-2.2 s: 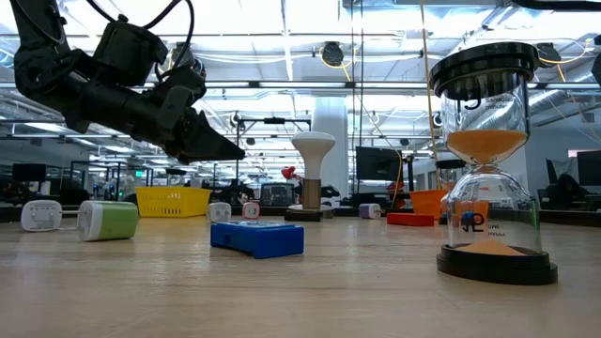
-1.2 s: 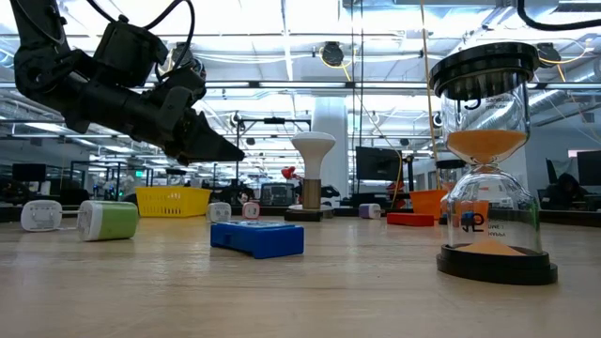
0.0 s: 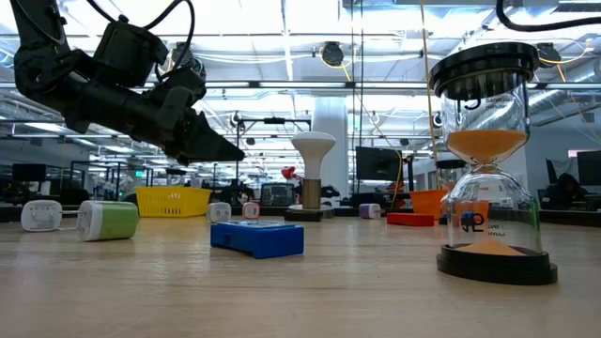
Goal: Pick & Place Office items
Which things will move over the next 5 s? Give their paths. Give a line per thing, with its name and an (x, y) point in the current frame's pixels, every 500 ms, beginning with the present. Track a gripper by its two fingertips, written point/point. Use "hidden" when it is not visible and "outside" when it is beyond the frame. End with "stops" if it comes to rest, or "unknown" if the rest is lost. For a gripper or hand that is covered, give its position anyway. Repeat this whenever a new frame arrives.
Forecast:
teal and white charger plug: (219, 213) (219, 213) (219, 213) (219, 213) (219, 213) (219, 213) (219, 213) (230, 203) (269, 156) (282, 133) (279, 125)
robot's left gripper: (245, 156)/(245, 155) (246, 154)/(246, 153) (250, 148)/(250, 147) (250, 148)/(250, 148) (241, 181)/(241, 183) (227, 181)/(214, 193) (221, 213)/(204, 224) (226, 216)/(220, 220) (285, 165)/(280, 158) (282, 142)/(271, 130) (281, 141)/(269, 129)
robot's right gripper: outside (598, 113)/(596, 123) (421, 49)/(420, 50) (367, 27)/(367, 27) (366, 34)/(366, 34) (366, 35)/(366, 35) (366, 36)/(366, 36) (366, 37)/(366, 37) (368, 61)/(368, 61) (328, 111)/(319, 104) (285, 130)/(271, 115)

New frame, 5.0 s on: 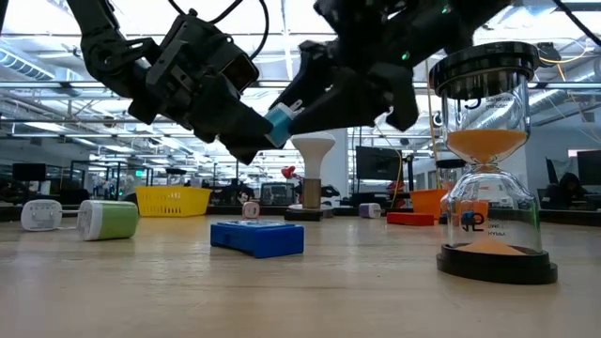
teal and white charger plug: (279, 125) (300, 127) (337, 129) (437, 131) hidden hidden hidden hidden hidden hidden hidden
robot's left gripper: (281, 141)/(269, 129) (279, 141)/(267, 128) (284, 170)/(269, 155) (293, 155)/(291, 153) (292, 141)/(292, 140) stops
robot's right gripper: (285, 130)/(271, 115) (271, 125)/(263, 116) (337, 131)/(330, 130) (423, 132)/(431, 134) (444, 182)/(455, 182) (446, 207)/(457, 205) (449, 213)/(461, 211) (444, 212)/(459, 211) (441, 183)/(455, 182) (449, 191)/(450, 191) (451, 203)/(452, 203)

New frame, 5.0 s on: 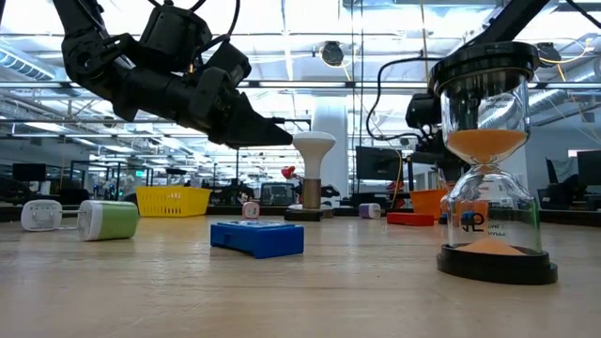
robot's left gripper: (293, 140)/(292, 139) (292, 141)/(292, 141) (292, 142)/(291, 142) (292, 142)/(291, 142) (291, 143)/(291, 143) (299, 136)/(299, 136) (264, 142)/(264, 142) (172, 140)/(172, 138) (126, 179)/(135, 184) (178, 169)/(176, 165) (186, 152)/(184, 151)
robot's right gripper: (451, 203)/(452, 203) (454, 204)/(455, 204) (449, 202)/(450, 202) (445, 201)/(446, 201) (445, 192)/(446, 192) (421, 153)/(421, 153) (414, 112)/(414, 112) (403, 84)/(403, 84) stops

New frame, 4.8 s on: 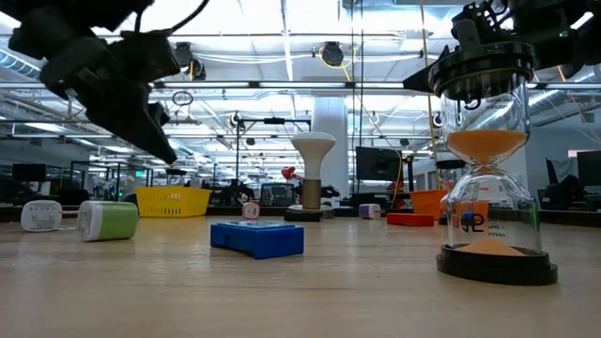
dark blue box: (257, 238) (257, 238) (257, 238) (260, 238) (317, 189) (394, 200) (421, 223) stops
robot's left gripper: (176, 159)/(172, 157) (228, 149)/(220, 146) (271, 190)/(240, 193) (267, 239)/(226, 253) (313, 194)/(304, 195) (380, 208)/(387, 209) (399, 228)/(410, 232) (354, 184)/(358, 186) (271, 131)/(271, 130) (245, 143)/(245, 142) (244, 148)/(244, 147)
robot's right gripper: (403, 83)/(403, 83) (403, 82)/(403, 83) (403, 83)/(403, 84) (403, 84)/(403, 84) (403, 84)/(403, 84) (403, 84)/(403, 84) (403, 85)/(403, 85) (403, 83)/(403, 84) (394, 65)/(394, 66) (367, 75)/(367, 76) (394, 141)/(395, 148)

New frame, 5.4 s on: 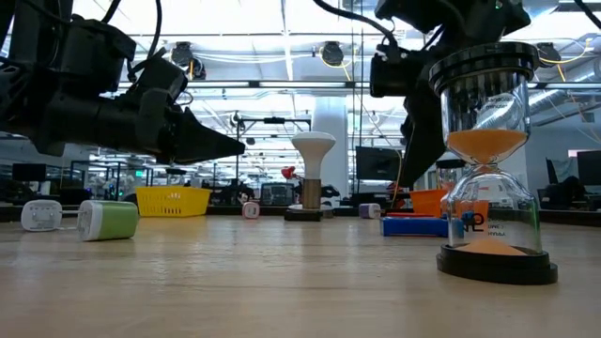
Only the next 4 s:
dark blue box: (422, 226) (436, 196) (451, 165) (460, 146) hidden hidden hidden hidden hidden
robot's right gripper: (405, 183)/(402, 187) (406, 234)/(398, 228) (416, 223)/(413, 222) (544, 124)/(548, 135) outside outside outside outside outside

